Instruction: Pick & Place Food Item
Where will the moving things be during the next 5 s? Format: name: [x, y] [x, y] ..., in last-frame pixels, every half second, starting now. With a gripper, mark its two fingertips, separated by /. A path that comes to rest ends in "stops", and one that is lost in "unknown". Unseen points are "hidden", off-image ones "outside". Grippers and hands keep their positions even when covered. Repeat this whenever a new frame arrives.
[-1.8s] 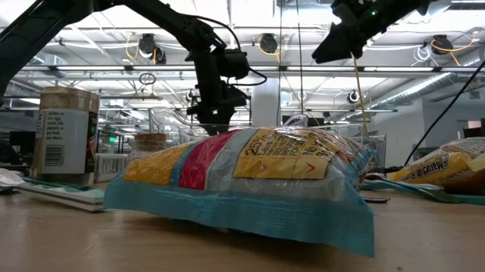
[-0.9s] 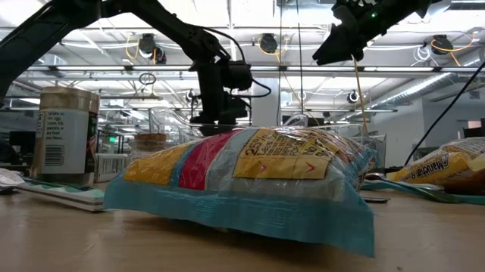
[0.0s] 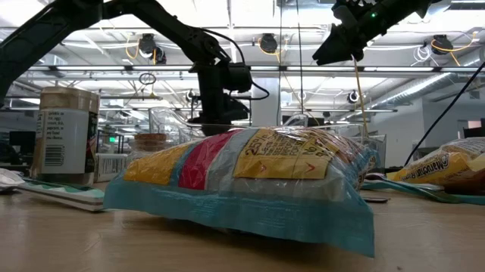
red ramen packet: hidden hidden hidden [287, 86] [295, 80] [296, 81] [314, 88] [337, 65] [304, 73] [289, 64] [290, 48]
robot's left gripper: [220, 154]/[221, 154] [239, 130]/[240, 130] [259, 96]/[259, 96] [281, 75]/[281, 75] [288, 69]/[288, 69] [288, 69]/[289, 69] [284, 71]/[289, 67] [281, 42]/[289, 29] [281, 39]/[287, 24] [279, 42]/[283, 29] [294, 17]/[293, 2]
robot's right gripper: [313, 58]/[317, 64] [313, 58]/[317, 64] [309, 47]/[312, 56] [314, 54]/[318, 64] [308, 64]/[313, 73] [310, 68]/[310, 68] [311, 67]/[311, 67] [325, 35]/[325, 35] [299, 49]/[299, 49] [284, 25]/[284, 25] [291, 3]/[291, 3]

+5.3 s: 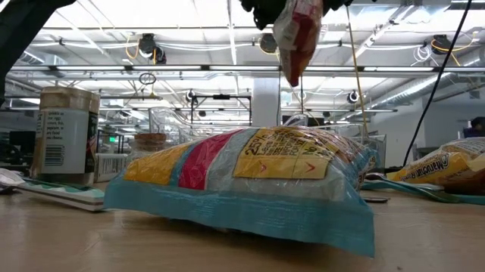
red ramen packet: [299, 38] [298, 36] [297, 33] [297, 32] [295, 35] [289, 44] [238, 123] [223, 149] stops
robot's left gripper: [292, 24]/[290, 12] [290, 23]/[286, 12] [290, 22]/[286, 12] [288, 18]/[288, 17] [288, 19]/[288, 19] [284, 24]/[284, 24] [268, 26]/[268, 26] [264, 32]/[264, 31] [213, 62]/[214, 57] [194, 66]/[213, 51] [184, 89]/[214, 79]
robot's right gripper: outside outside outside outside outside outside/[291, 3] [292, 5]/[286, 20] [290, 13]/[286, 28] [294, 21]/[289, 36] [302, 42]/[295, 55] [316, 31]/[308, 46]

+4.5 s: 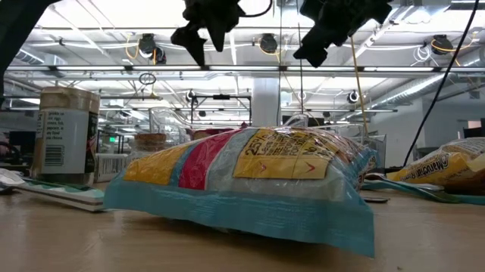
red ramen packet: [223, 149] [223, 149] [223, 149] [223, 149] [223, 149] [222, 149] [221, 147] [235, 124] [256, 88] [274, 60] [287, 36]
robot's left gripper: [194, 66]/[213, 51] [184, 89]/[214, 79] [203, 99]/[215, 91] [208, 94]/[205, 95] [210, 119]/[205, 120] [208, 132]/[204, 137] [204, 138]/[204, 139] [224, 101]/[224, 101] [240, 74]/[240, 74] [267, 37]/[267, 37] [285, 12]/[285, 12]
robot's right gripper: [302, 42]/[295, 55] [316, 31]/[308, 46] [324, 35]/[315, 49] [324, 35]/[315, 49] [324, 35]/[315, 50] [324, 35]/[315, 49] [323, 35]/[315, 49] [318, 40]/[311, 52] [320, 23]/[311, 37] [315, 12]/[304, 28] [314, 2]/[302, 18]

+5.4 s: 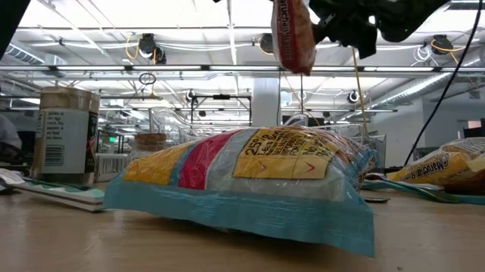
red ramen packet: [293, 30] [296, 31] [303, 28] [307, 25] [308, 24] [299, 35] [289, 46] [283, 52] [280, 55] stops
robot's left gripper: [293, 3]/[293, 3] [294, 5]/[294, 6] [298, 2]/[297, 2] outside outside outside outside outside [274, 15]/[279, 7] [271, 26]/[276, 18] [273, 26]/[278, 19]
robot's right gripper: outside/[292, 14] outside/[284, 10] [289, 2]/[282, 12] [293, 1]/[291, 3] [295, 1]/[295, 1] [295, 7]/[295, 7] [293, 14]/[293, 14] [286, 21]/[286, 21] stops

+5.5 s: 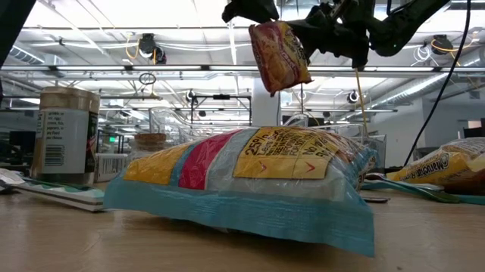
red ramen packet: [280, 57] [278, 55] [277, 53] [278, 53] [256, 72] [233, 91] [226, 88] [211, 97] [214, 118] [219, 125] [214, 139]
robot's left gripper: [272, 26]/[278, 19] [268, 31]/[272, 25] [272, 26]/[272, 26] [269, 31]/[269, 31] [238, 64]/[238, 64] [230, 74]/[230, 74] [215, 67]/[215, 67] [210, 76]/[210, 76] [218, 94]/[218, 94] [223, 102]/[223, 102] [215, 116]/[215, 116]
robot's right gripper: [287, 23]/[287, 23] [287, 19]/[287, 19] [288, 18]/[286, 20] [293, 23]/[286, 36] [299, 14]/[292, 28] [309, 21]/[304, 34] [317, 28]/[313, 39] [313, 35]/[312, 46] [313, 37]/[312, 48] stops

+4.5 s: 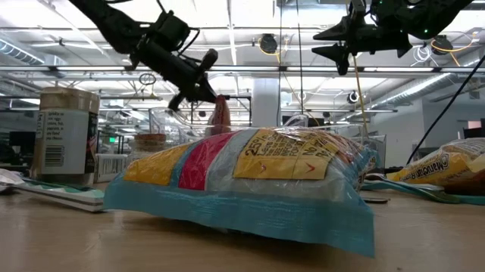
red ramen packet: [219, 125] [214, 139] [208, 145] [197, 150] [192, 150] stops
robot's left gripper: [223, 102]/[223, 102] [215, 116]/[215, 116] [208, 127]/[208, 127] [191, 129]/[191, 129] [185, 131]/[186, 131] [182, 133]/[189, 128] [180, 119]/[187, 113] [174, 77]/[179, 70] [182, 11]/[182, 0] outside outside
robot's right gripper: [313, 37]/[312, 48] [313, 39]/[312, 50] [313, 40]/[312, 51] [312, 41]/[311, 52] [305, 42]/[304, 53] [305, 41]/[304, 53] [305, 41]/[304, 53] [305, 41]/[304, 53] [299, 38]/[298, 50] [293, 16]/[290, 31] outside

